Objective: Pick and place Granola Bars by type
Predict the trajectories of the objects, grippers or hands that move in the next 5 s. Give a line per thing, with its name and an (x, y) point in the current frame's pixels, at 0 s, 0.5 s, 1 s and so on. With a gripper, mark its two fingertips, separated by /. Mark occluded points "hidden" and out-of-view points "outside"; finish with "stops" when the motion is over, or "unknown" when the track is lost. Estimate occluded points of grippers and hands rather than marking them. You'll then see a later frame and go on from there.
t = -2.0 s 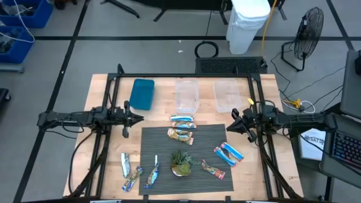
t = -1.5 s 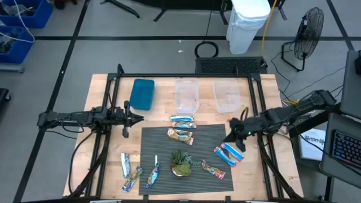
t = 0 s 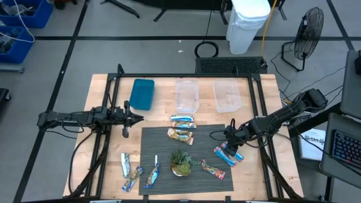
blue granola bar with pink ends: (232, 152) (230, 144) (228, 136) (229, 138) (233, 147) (237, 155) (226, 115) (235, 88) (233, 87) (229, 90) (228, 92)
robot's right gripper: (227, 148)/(229, 144) (228, 146)/(228, 146) (224, 135)/(224, 135) (224, 123)/(224, 123) (244, 152)/(244, 152) (239, 151)/(239, 151) (225, 108)/(225, 108) (240, 81)/(240, 81) (233, 82)/(233, 82) (230, 88)/(230, 88) (229, 89)/(229, 89)

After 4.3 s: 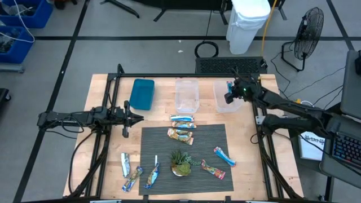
robot's right gripper: (230, 85)/(230, 85) (229, 89)/(229, 89) (227, 87)/(229, 86) (219, 87)/(223, 84) (204, 111)/(203, 106) (212, 154)/(208, 149) (223, 162)/(225, 159) (225, 160)/(228, 157) (225, 160)/(227, 157) (226, 159)/(226, 159) (220, 157)/(220, 157)

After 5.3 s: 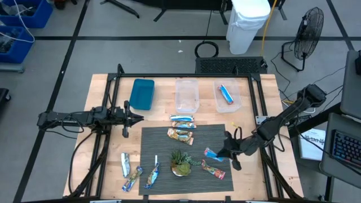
blue granola bar with pink ends: (214, 155) (219, 143) (226, 117) (233, 89) (227, 86) (221, 92) (221, 96) stops
robot's right gripper: (216, 155)/(216, 155) (222, 142)/(222, 142) (229, 116)/(229, 116) (235, 89)/(235, 89) (229, 85)/(229, 85) (222, 94)/(222, 94) (222, 94)/(222, 94) (222, 94)/(222, 94) (221, 95)/(223, 94) (207, 99)/(208, 96) (210, 146)/(208, 142)

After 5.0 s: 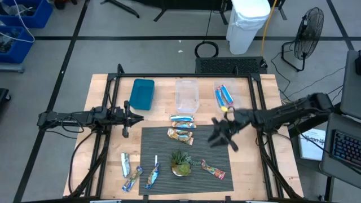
pink and brown granola bar: (213, 170) (213, 170) (213, 170) (214, 167) (217, 159) (219, 152) (218, 151) (218, 150) (218, 150) (217, 150) (212, 147)
robot's right gripper: (210, 146)/(208, 142) (212, 169)/(211, 167) (208, 175)/(208, 175) (210, 172)/(210, 172) (215, 158)/(215, 158) (216, 151)/(216, 151) (218, 148)/(218, 148) (220, 154)/(221, 150) (219, 155)/(220, 150) (219, 153)/(219, 152) (214, 147)/(214, 147)

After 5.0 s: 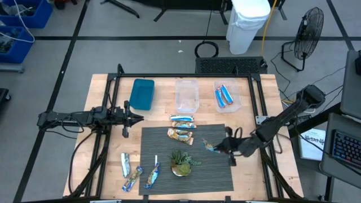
pink and brown granola bar: (212, 147) (221, 110) (226, 94) (227, 93) (227, 92) (225, 95) (225, 96) (225, 96) (216, 93) (226, 136) (225, 121)
robot's right gripper: (214, 147)/(214, 147) (222, 114)/(222, 114) (230, 85)/(230, 85) (232, 90)/(232, 90) (229, 92)/(229, 92) (226, 96)/(226, 96) (226, 97)/(226, 96) (225, 97)/(226, 96) (215, 92)/(215, 92) (229, 137)/(229, 137) (224, 123)/(224, 123)

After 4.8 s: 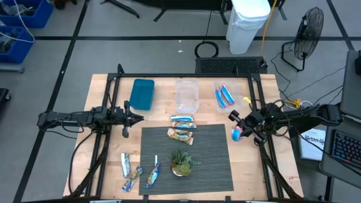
pink and brown granola bar: (236, 134) (208, 103) (218, 97) (225, 94) stops
robot's right gripper: (235, 135)/(235, 135) (212, 105)/(212, 105) (227, 92)/(227, 92) (227, 93)/(227, 93) (227, 95)/(227, 95) (224, 95)/(227, 93) (224, 94)/(228, 90) (226, 101)/(229, 96) (227, 103)/(230, 98) (226, 106)/(229, 101) (226, 106)/(228, 101)

